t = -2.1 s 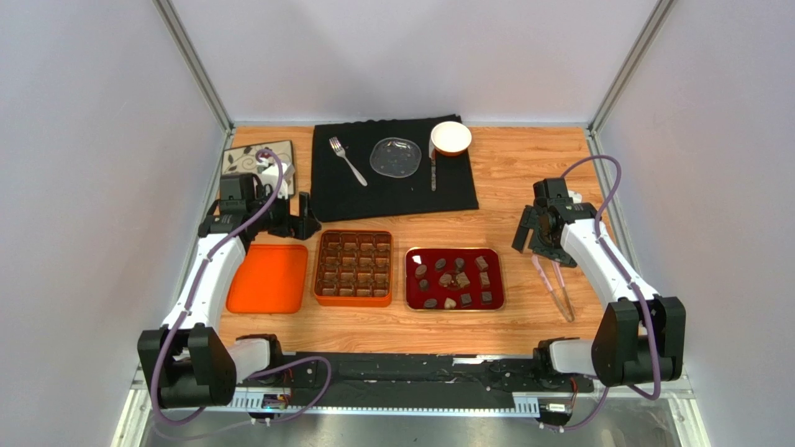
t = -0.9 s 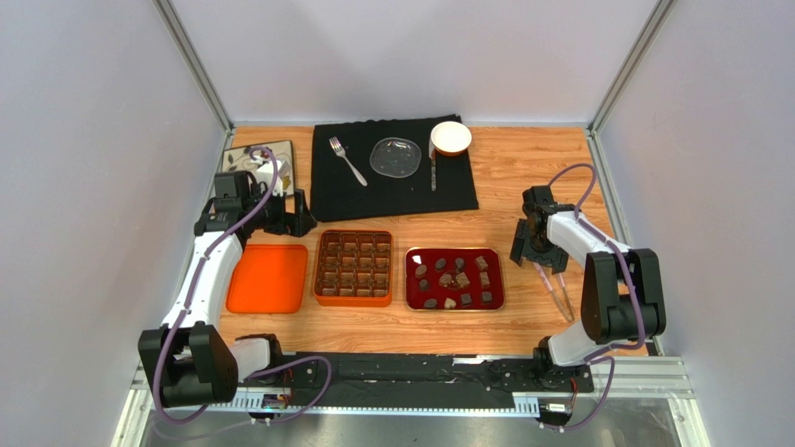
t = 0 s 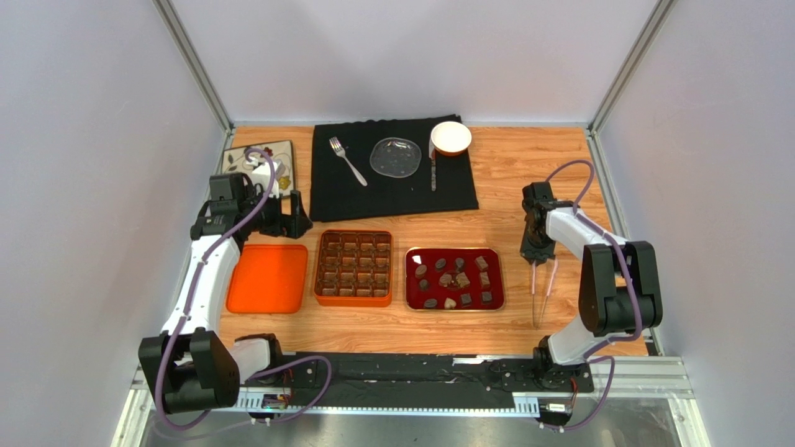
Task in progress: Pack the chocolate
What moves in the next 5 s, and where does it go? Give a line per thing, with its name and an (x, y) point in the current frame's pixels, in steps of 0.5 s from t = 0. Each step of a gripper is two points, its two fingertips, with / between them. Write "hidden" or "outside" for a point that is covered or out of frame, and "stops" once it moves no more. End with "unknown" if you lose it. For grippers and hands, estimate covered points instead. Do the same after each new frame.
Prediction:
pink-tipped metal tongs: (542, 286) (513, 252) (422, 261) (381, 259) (373, 257) stops
robot's left gripper: (283, 219)/(311, 223) (290, 222)/(316, 228) (328, 231)/(334, 253) (295, 214)/(308, 229) (259, 212)/(274, 213) (266, 220)/(281, 224) (333, 247)/(341, 267) (342, 248)/(346, 271) (346, 253)/(346, 273) (350, 250)/(349, 265) (350, 250)/(349, 261)
robot's right gripper: (534, 261)/(534, 261) (499, 214)/(499, 215) (397, 227)/(397, 227) (347, 236)/(347, 236) (335, 244)/(343, 238) (334, 249)/(349, 237) (403, 268)/(419, 254) (412, 270)/(427, 259) (410, 267)/(423, 259) (411, 272)/(422, 265) (412, 271)/(420, 265)

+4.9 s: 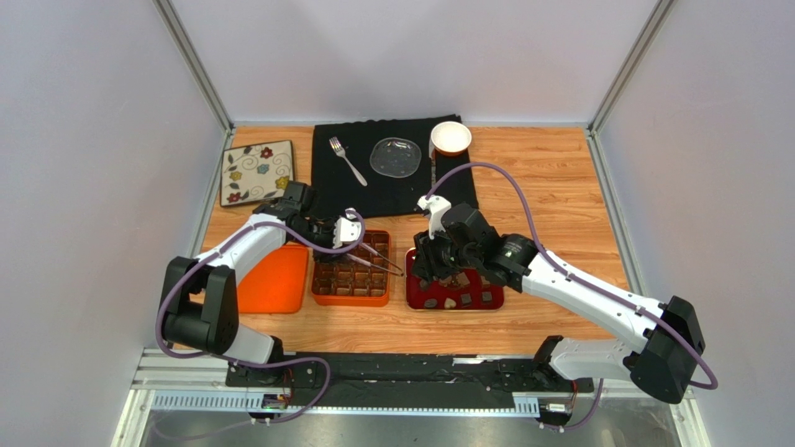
pink-tipped metal tongs: (369, 257) (369, 256) (371, 247) (371, 246) (371, 246) (371, 246) (371, 246) (371, 246) (371, 245) (375, 239) (381, 232)
robot's left gripper: (351, 248)/(350, 259) (350, 252)/(349, 261) (350, 253)/(350, 254) (352, 238)/(352, 238) (352, 244)/(352, 251) (355, 250)/(356, 259) (361, 250)/(361, 261) (362, 254)/(362, 257) (362, 256)/(362, 256) (362, 248)/(362, 248) (369, 246)/(369, 246)
robot's right gripper: (412, 271)/(420, 265) (412, 272)/(421, 266) (413, 275)/(421, 270) (411, 271)/(431, 254) (416, 279)/(436, 256) (415, 278)/(435, 257) (414, 278)/(433, 257) (414, 278)/(433, 258) (418, 276)/(436, 257) (421, 275)/(442, 255) (424, 279)/(444, 246)

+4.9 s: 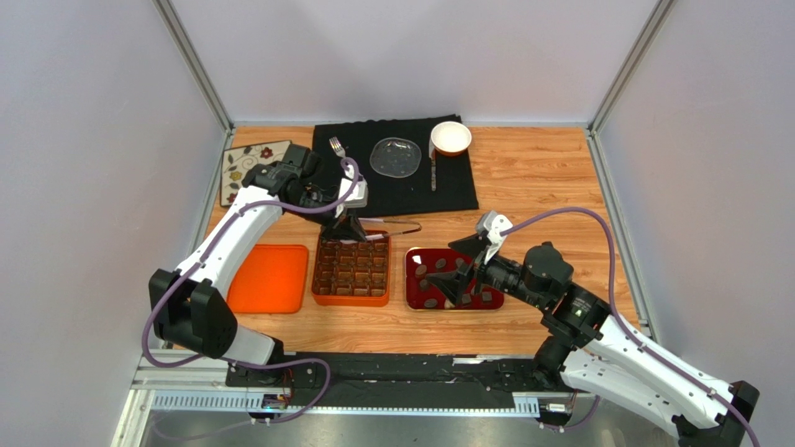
pink-tipped metal tongs: (380, 228) (384, 243) (386, 252) (387, 259) (386, 260) (386, 260) (392, 260) (407, 256) (431, 256) (443, 244) (441, 243)
robot's left gripper: (368, 240)/(368, 240) (373, 256)/(373, 256) (376, 268)/(376, 268) (375, 272)/(375, 272) (374, 273)/(374, 273) (373, 274)/(373, 274) (374, 273)/(374, 273) (379, 257)/(370, 278) (345, 232)/(359, 251) (308, 232)/(329, 244) (303, 243)/(325, 255)
robot's right gripper: (425, 276)/(447, 246) (420, 275)/(438, 237) (395, 280)/(405, 243) (388, 279)/(397, 247) (382, 272)/(391, 247) (383, 264)/(388, 252) (387, 264)/(388, 260) (403, 257)/(405, 254) (426, 255)/(429, 252) (436, 240)/(441, 238) (435, 241)/(440, 240)

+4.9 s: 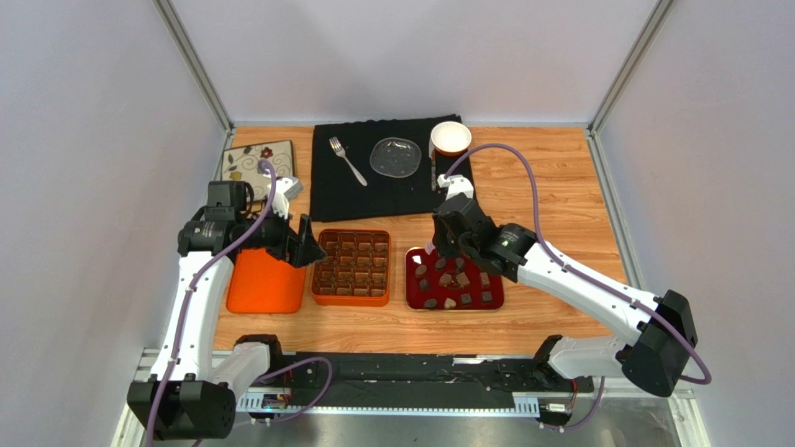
pink-tipped metal tongs: (442, 242) (438, 247) (432, 253) (434, 293) (435, 297) (435, 297) (435, 297) (435, 297) (435, 297) (414, 294) (390, 296)
robot's left gripper: (303, 241)/(326, 254) (303, 244)/(326, 257) (304, 244)/(326, 257) (303, 245)/(326, 258) (304, 246)/(326, 260) (303, 246)/(325, 261) (302, 250)/(324, 265) (301, 252)/(323, 267) (301, 252)/(323, 267) (315, 255)/(329, 277) (343, 261)/(339, 298)
robot's right gripper: (436, 240)/(440, 239) (429, 245)/(436, 243) (425, 250)/(437, 247) (422, 252)/(437, 248) (440, 289)/(448, 287) (430, 313)/(436, 311) (425, 318)/(431, 316) (425, 322)/(432, 319) (430, 323)/(431, 323) (429, 313)/(429, 313) (405, 328)/(405, 328)

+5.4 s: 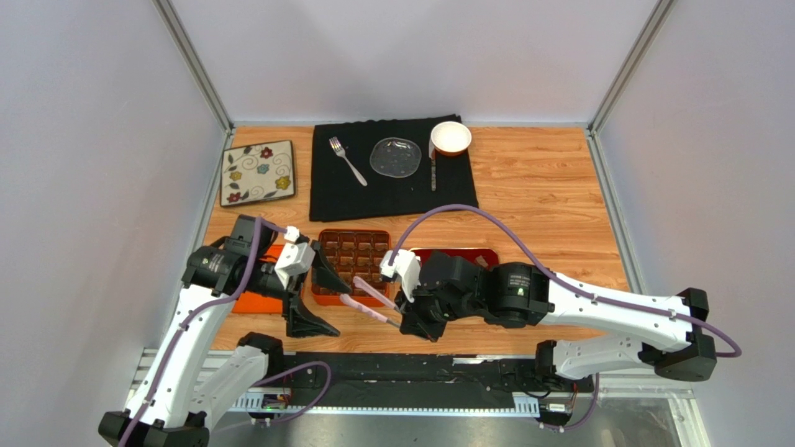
pink-tipped metal tongs: (378, 307) (368, 310) (368, 310) (371, 307) (384, 284) (399, 243) (399, 247) stops
robot's left gripper: (352, 292)/(341, 330) (349, 298)/(343, 322) (346, 312)/(345, 319) (347, 319)/(347, 319) (362, 296)/(362, 296) (373, 256)/(373, 256) (368, 262)/(368, 262) stops
robot's right gripper: (402, 329)/(402, 329) (396, 334)/(396, 334) (395, 331)/(395, 331) (399, 320)/(399, 320) (425, 287)/(445, 245) (408, 279)/(431, 245) (419, 264)/(434, 239) (404, 261)/(414, 239) (398, 252)/(404, 239) (400, 249)/(402, 242) (401, 253)/(404, 246)

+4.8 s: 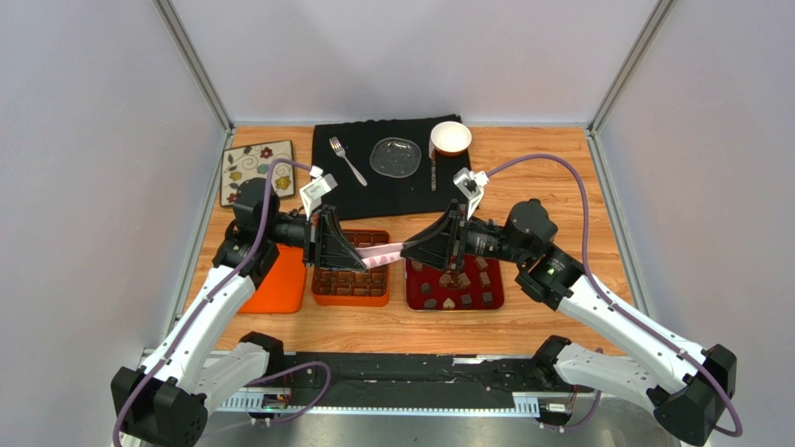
robot's left gripper: (367, 267)/(367, 267) (367, 268)/(367, 268) (367, 268)/(367, 268) (367, 270)/(367, 270) (367, 267)/(367, 267) (366, 268)/(366, 268) (366, 269)/(366, 269) (365, 270)/(365, 270) (364, 271)/(364, 271) (363, 241)/(357, 258) (339, 221)/(353, 238)
robot's right gripper: (400, 252)/(403, 244) (402, 255)/(405, 248) (404, 258)/(407, 248) (405, 260)/(407, 253) (407, 259)/(408, 254) (409, 264)/(411, 256) (409, 263)/(411, 258) (405, 265)/(408, 258) (404, 265)/(406, 260) (410, 263)/(412, 259) (423, 258)/(426, 254)

